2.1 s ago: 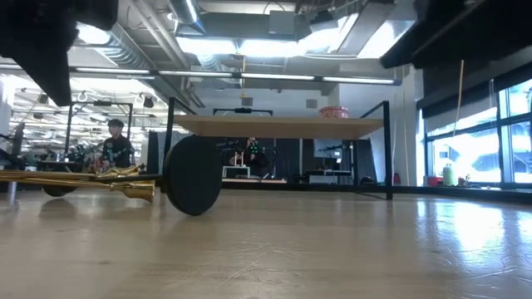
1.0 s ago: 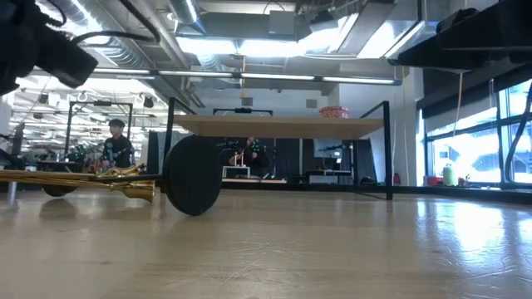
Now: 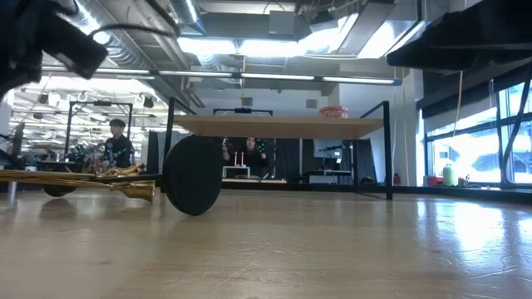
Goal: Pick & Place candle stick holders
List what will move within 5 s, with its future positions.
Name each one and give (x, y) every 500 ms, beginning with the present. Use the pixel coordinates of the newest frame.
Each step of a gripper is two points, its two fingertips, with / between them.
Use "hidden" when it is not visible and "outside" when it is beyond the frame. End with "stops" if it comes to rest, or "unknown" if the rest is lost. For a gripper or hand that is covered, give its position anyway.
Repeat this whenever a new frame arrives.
gold candlestick holder: (50, 175) (50, 175) (50, 175) (48, 175) (48, 174) (52, 170) (60, 155) (69, 132) (88, 103) (120, 67) (152, 31)
black candlestick holder: (135, 178) (135, 178) (135, 178) (133, 178) (124, 178) (107, 177) (102, 177) (107, 178) (111, 178) (113, 178) (115, 178)
robot's left gripper: outside outside outside outside outside outside outside outside (38, 131)/(38, 131) (134, 97)/(134, 97) (181, 46)/(182, 46)

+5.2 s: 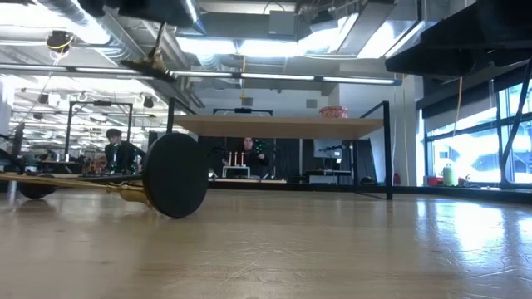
gold candlestick holder: (165, 17) (151, 32) (143, 34) (145, 33) (193, 37) (235, 30) (253, 32) (255, 31) (254, 31) (264, 28) (269, 25)
robot's left gripper: (189, 23)/(190, 23) (176, 48)/(176, 48) (167, 51)/(167, 51) (167, 47)/(167, 47) (218, 55)/(218, 55) (260, 28)/(261, 28) (281, 31)/(280, 30) (280, 28)/(280, 27) (280, 31)/(280, 30) (293, 31)/(293, 30) (293, 31)/(293, 31)
robot's right gripper: (421, 41)/(387, 67) (402, 17)/(379, 47) (393, 17)/(371, 46) (391, 19)/(370, 46) (391, 20)/(370, 47) (396, 17)/(371, 46) outside/(349, 15) outside outside/(271, 6) outside/(264, 8) outside/(264, 5)

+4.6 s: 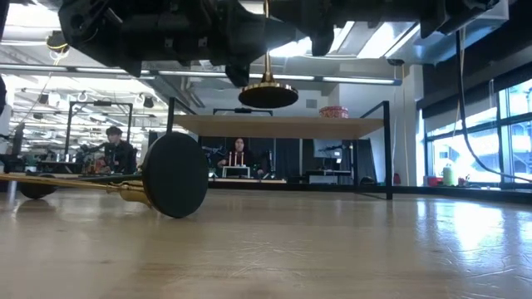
gold candlestick holder: (267, 27) (270, 24) (271, 25) (272, 29) (272, 35) (273, 40) (274, 48) (275, 55) (290, 57) (296, 61) (298, 65)
robot's left gripper: (293, 32)/(293, 32) (294, 29)/(294, 28) (298, 30)/(298, 29) (298, 31)/(298, 30) (296, 61)/(296, 57) (282, 68)/(292, 58) (252, 37)/(267, 32) (260, 35)/(274, 27) (259, 37)/(273, 28) stops
robot's right gripper: outside/(264, 7) outside/(263, 6) outside/(262, 8) outside/(262, 3) (263, 9)/(263, 10) (263, 15)/(264, 17) (267, 27)/(268, 28) (266, 47)/(266, 48) (283, 52)/(284, 52) (290, 60)/(290, 60) (293, 65)/(293, 65)

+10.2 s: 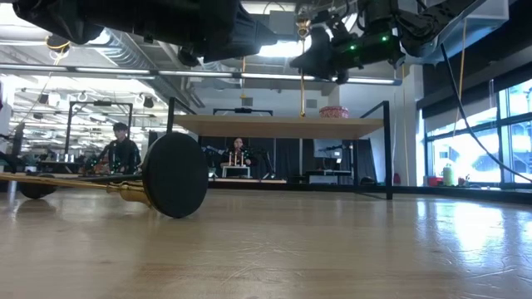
robot's left gripper: (261, 48)/(275, 39) (261, 49)/(275, 41) (261, 49)/(275, 41) (261, 49)/(275, 41) (261, 50)/(275, 42) (261, 50)/(275, 42) (261, 51)/(275, 42) (261, 52)/(275, 43) (260, 54)/(274, 46) (266, 57)/(280, 46) (270, 64)/(283, 51)
robot's right gripper: (290, 65)/(298, 72) (288, 70)/(297, 78) (292, 72)/(302, 78) (296, 72)/(306, 78) (301, 53)/(310, 61) (356, 16)/(355, 31) outside outside outside outside outside/(401, 14)

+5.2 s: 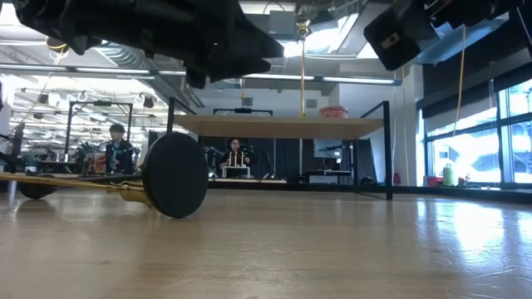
robot's left gripper: (270, 65)/(282, 52) (268, 74)/(280, 61) (268, 71)/(279, 58) (268, 72)/(279, 58) (268, 72)/(279, 58) (274, 69)/(281, 51) (256, 71)/(253, 50) (237, 73)/(225, 52) (237, 72)/(224, 55) (264, 50)/(269, 40) (284, 41)/(292, 20)
robot's right gripper: outside/(402, 23) (458, 74)/(414, 111) outside outside outside outside outside outside outside outside outside/(498, 214)

